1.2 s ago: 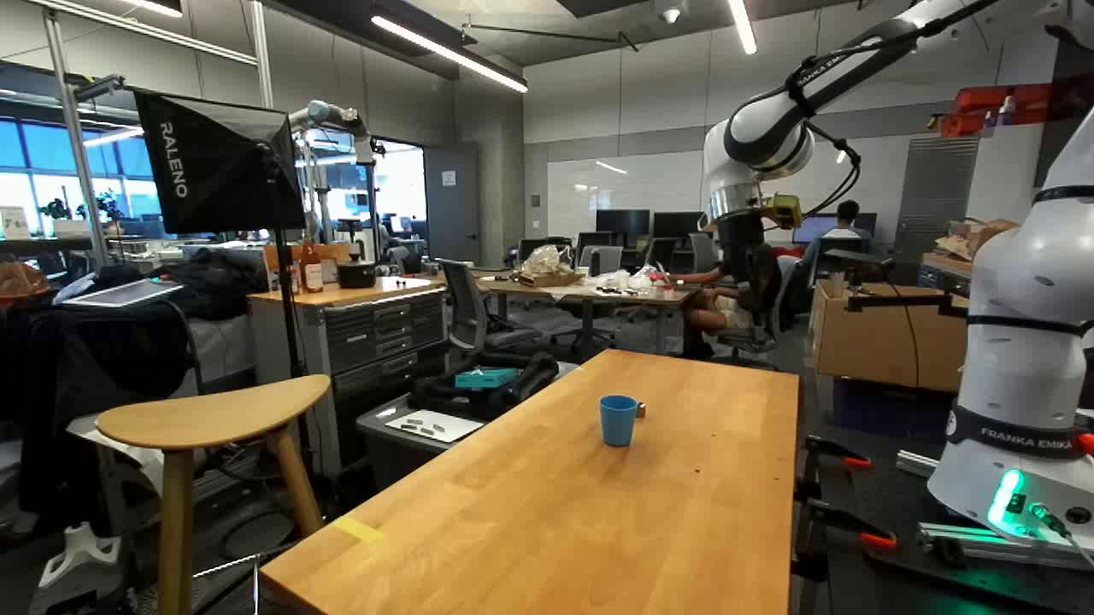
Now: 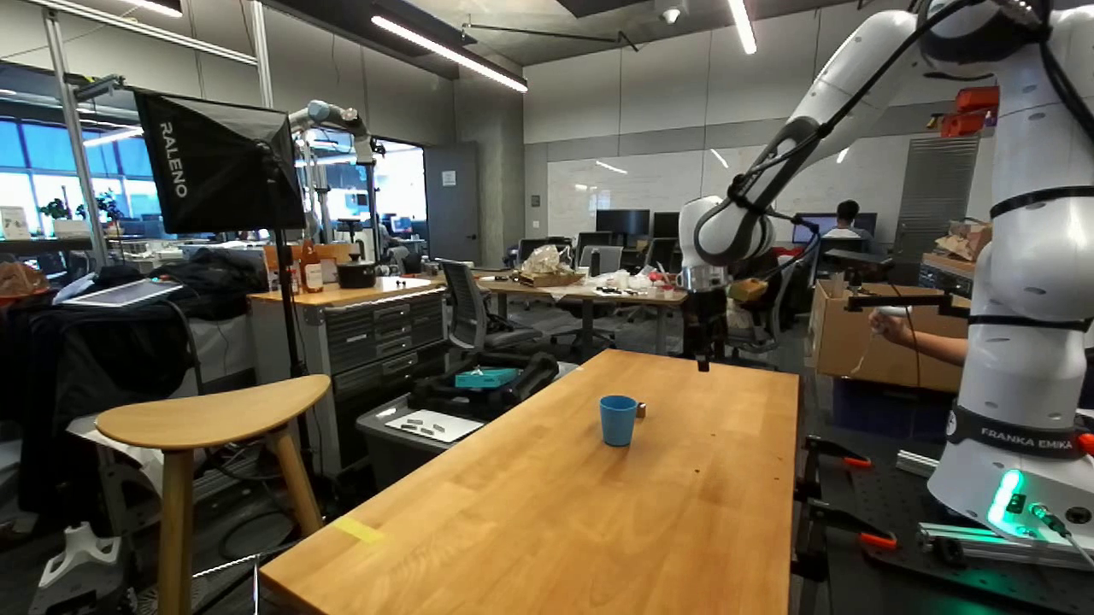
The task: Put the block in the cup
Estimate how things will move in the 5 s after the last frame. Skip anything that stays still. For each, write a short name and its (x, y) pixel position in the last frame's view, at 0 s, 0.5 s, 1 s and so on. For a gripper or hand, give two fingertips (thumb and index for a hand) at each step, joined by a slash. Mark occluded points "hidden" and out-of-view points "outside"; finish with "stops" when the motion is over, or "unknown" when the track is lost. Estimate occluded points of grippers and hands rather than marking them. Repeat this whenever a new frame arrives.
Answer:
small brown block: (638, 410) (638, 410) (638, 410) (638, 410) (638, 409) (639, 408) (638, 407) (639, 406) (629, 391) (621, 380) (621, 383)
human hand: (882, 313)/(870, 319) (866, 313)/(854, 319) (852, 313)/(840, 319) (858, 313)/(846, 319) (856, 312)/(844, 319) (855, 311)/(843, 318) (855, 313)/(843, 320) (858, 313)/(846, 321) (881, 285)/(868, 295) (897, 265)/(883, 275) (887, 272)/(873, 281)
gripper: (720, 358)/(706, 370) (692, 384)/(671, 398) (665, 396)/(640, 409) (655, 407)/(639, 415) (649, 414)/(647, 414) (652, 407)/(638, 413) (654, 396)/(628, 407) (646, 407)/(633, 413) (641, 407)/(632, 410) (623, 379)/(613, 380) (618, 371)/(608, 370)

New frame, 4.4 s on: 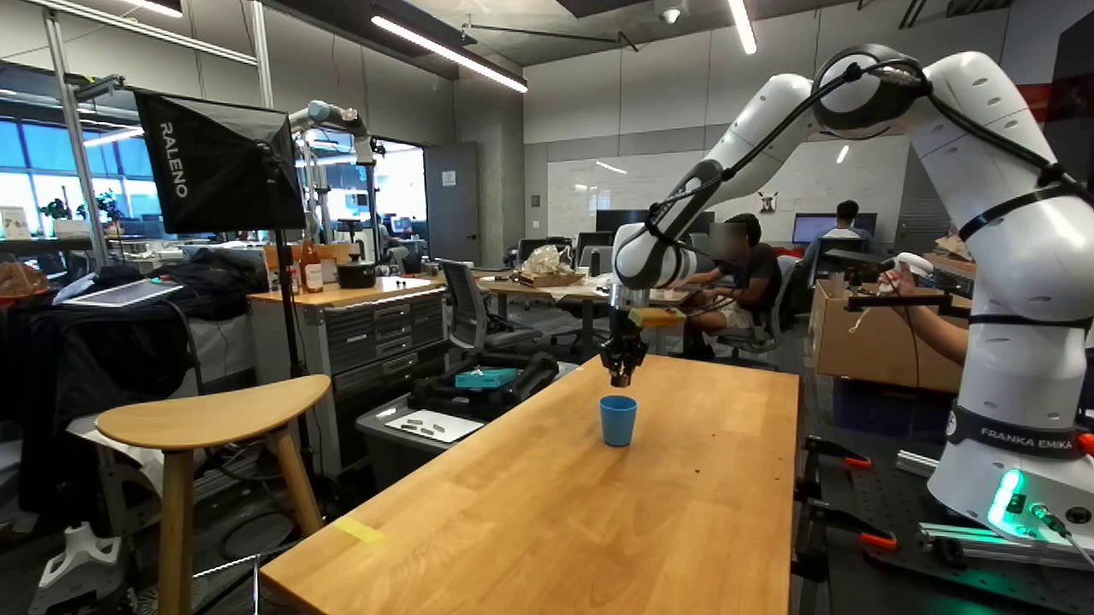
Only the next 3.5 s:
human hand: (899, 263)/(885, 273) (889, 270)/(875, 280) (879, 277)/(865, 286) (872, 282)/(858, 290) (872, 282)/(858, 290) (874, 280)/(860, 289) (901, 253)/(888, 263) (930, 229)/(914, 243)
gripper: (626, 384)/(617, 386) (617, 369)/(607, 368) (628, 389)/(618, 389) (625, 392)/(616, 392) (623, 394)/(612, 395) (625, 391)/(600, 393) (624, 373)/(600, 377) (647, 329)/(631, 333)

